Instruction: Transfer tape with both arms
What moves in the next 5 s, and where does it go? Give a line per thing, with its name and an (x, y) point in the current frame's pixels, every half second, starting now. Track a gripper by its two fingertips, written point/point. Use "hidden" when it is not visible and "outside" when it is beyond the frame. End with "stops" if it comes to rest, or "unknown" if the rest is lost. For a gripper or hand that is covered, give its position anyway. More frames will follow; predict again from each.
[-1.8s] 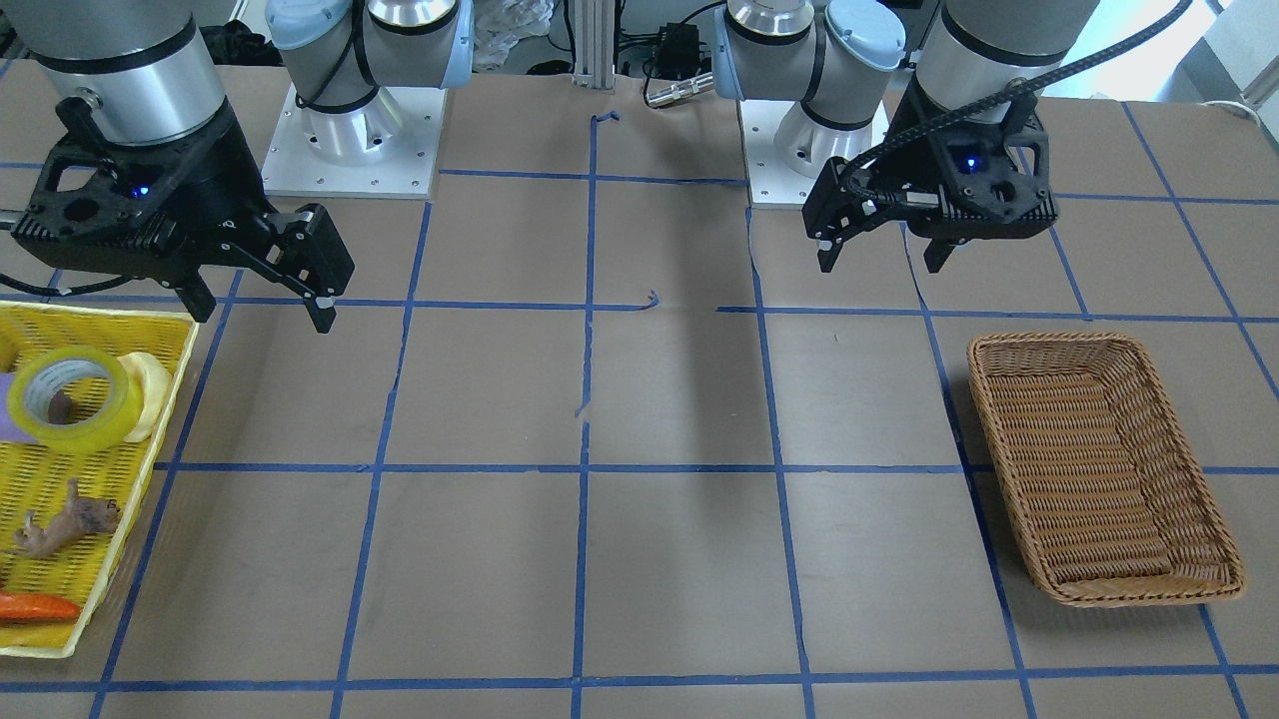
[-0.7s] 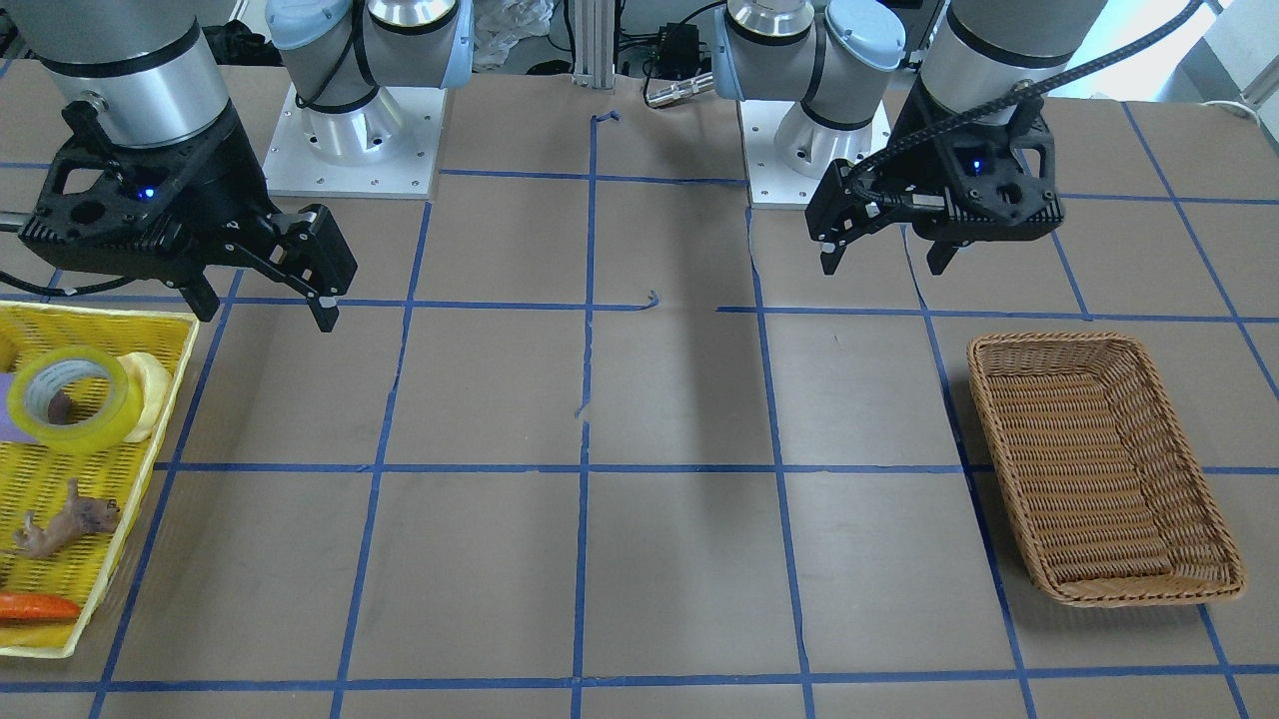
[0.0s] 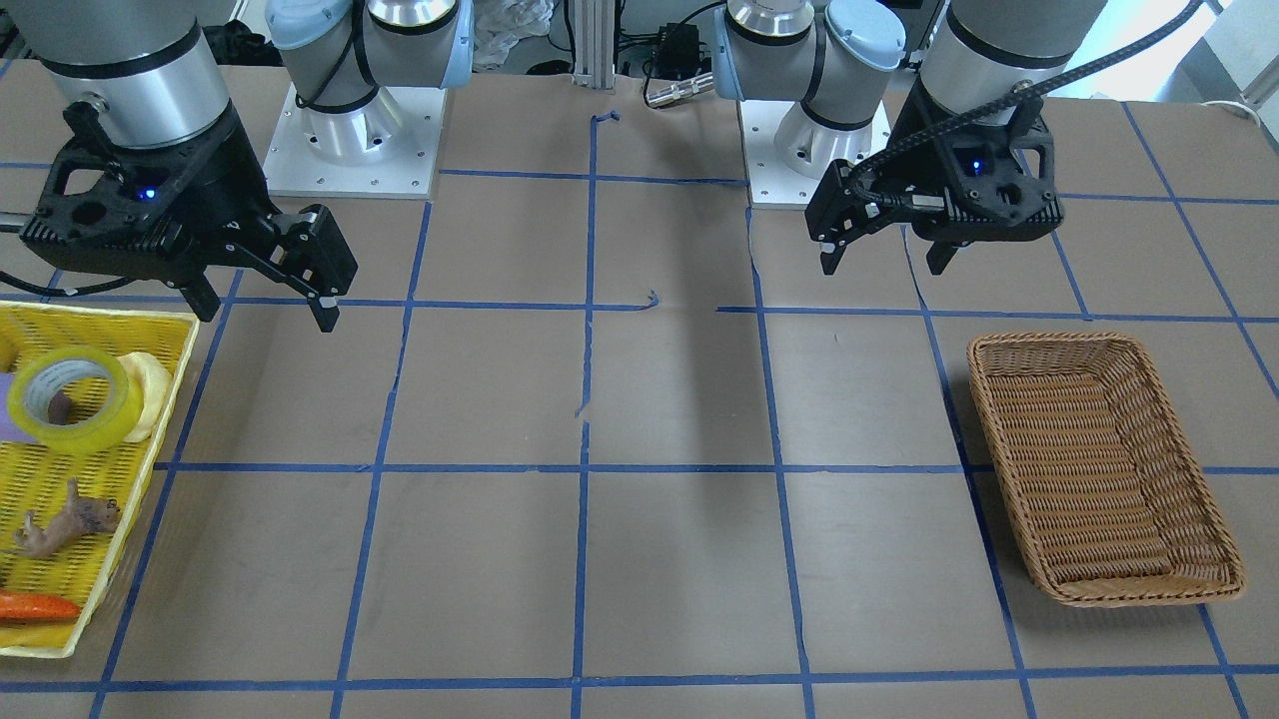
yellow tape roll: (76, 399) (76, 399) (76, 399) (76, 399) (76, 399) (76, 399) (76, 399) (77, 401) (80, 403) (147, 423) (222, 445)
robot's right gripper: (327, 323)/(219, 313) (330, 322)/(222, 312) (329, 312)/(220, 308) (299, 315)/(194, 310) (175, 368)/(70, 378) (72, 423)/outside (75, 425)/outside (64, 419)/(6, 473) (59, 433)/(44, 448) (20, 419)/(1, 434) (176, 465)/(154, 477)

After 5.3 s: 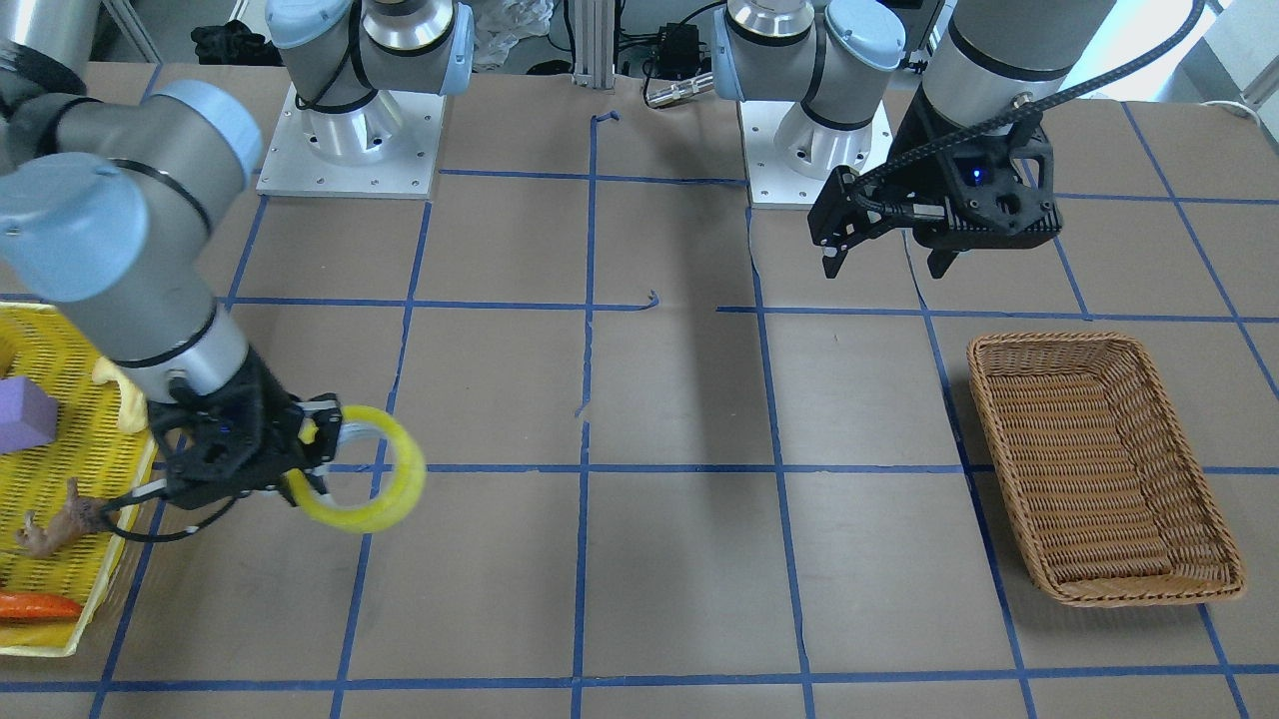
yellow tape roll: (358, 467) (517, 467) (588, 413) (592, 367) (585, 363) stops
robot's left gripper: (929, 270)/(833, 271) (929, 271)/(833, 271) (930, 271)/(834, 272) (931, 272)/(834, 272) (930, 276)/(834, 276) (930, 280)/(834, 281) (930, 292)/(834, 294) (913, 296)/(818, 299) (805, 315)/(718, 319) (718, 329)/(642, 331) (679, 346)/(608, 345)
robot's right gripper: (316, 484)/(294, 493) (504, 499)/(485, 504) (566, 422)/(550, 428) (560, 361)/(545, 366) (570, 361)/(536, 372) (552, 374)/(471, 392) (431, 329)/(325, 336) (374, 286)/(254, 289) stops

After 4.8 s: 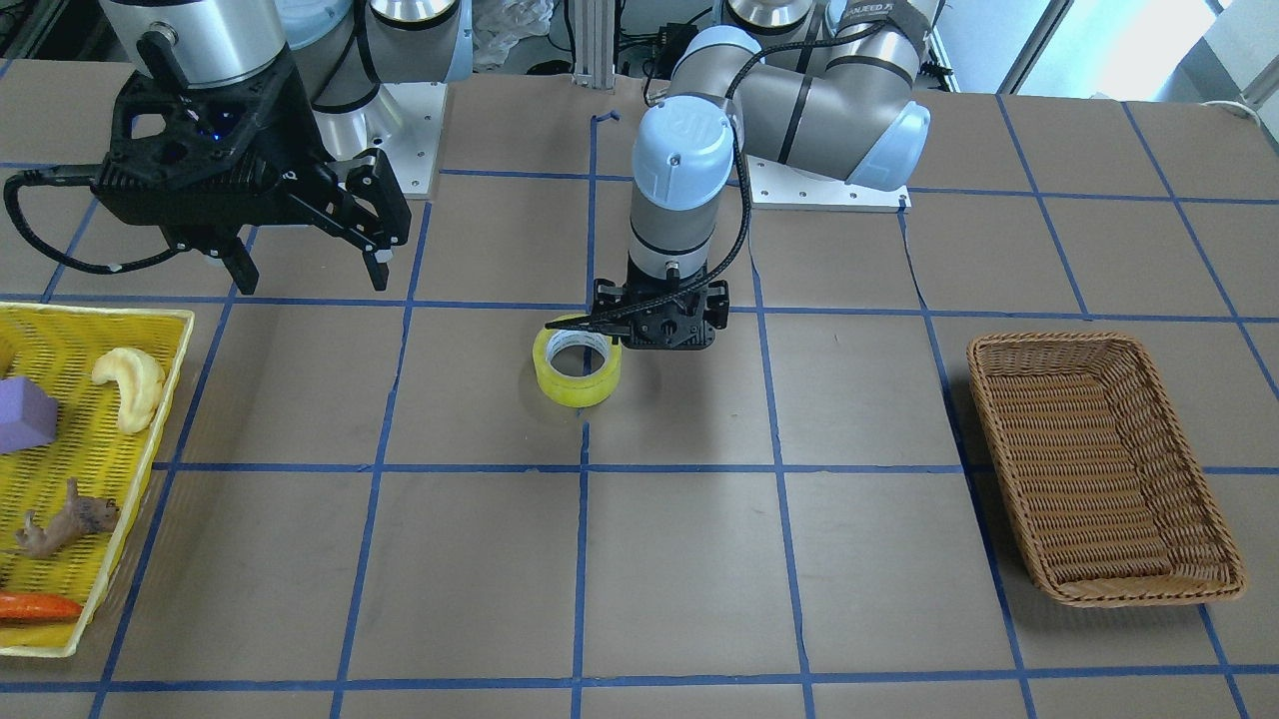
yellow tape roll: (578, 359) (578, 359) (579, 361) (582, 366) (675, 384) (903, 420) (981, 440) (1060, 460) (1096, 473) (1093, 479) (1090, 486)
robot's left gripper: (690, 339)/(617, 339) (656, 355)/(588, 351) (638, 362)/(583, 357) (624, 366)/(609, 364) (726, 388)/(708, 385) (982, 428)/(963, 424) (1132, 452)/(1113, 450) (1142, 469)/(1126, 466) (1149, 483)/(1126, 479) (1201, 489)/(1126, 475) (1151, 470)/(1060, 455)

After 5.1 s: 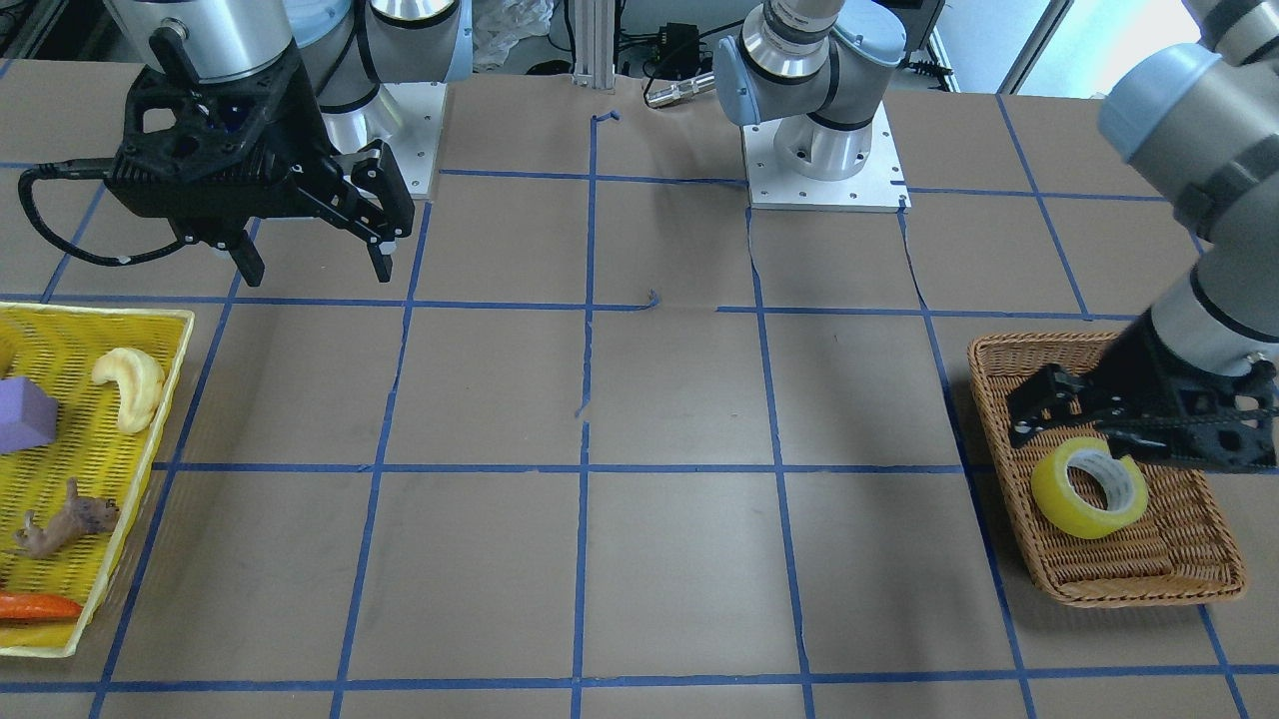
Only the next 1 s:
robot's left gripper: (1110, 450)/(1018, 441) (943, 332)/(845, 329) (923, 257)/(823, 252)

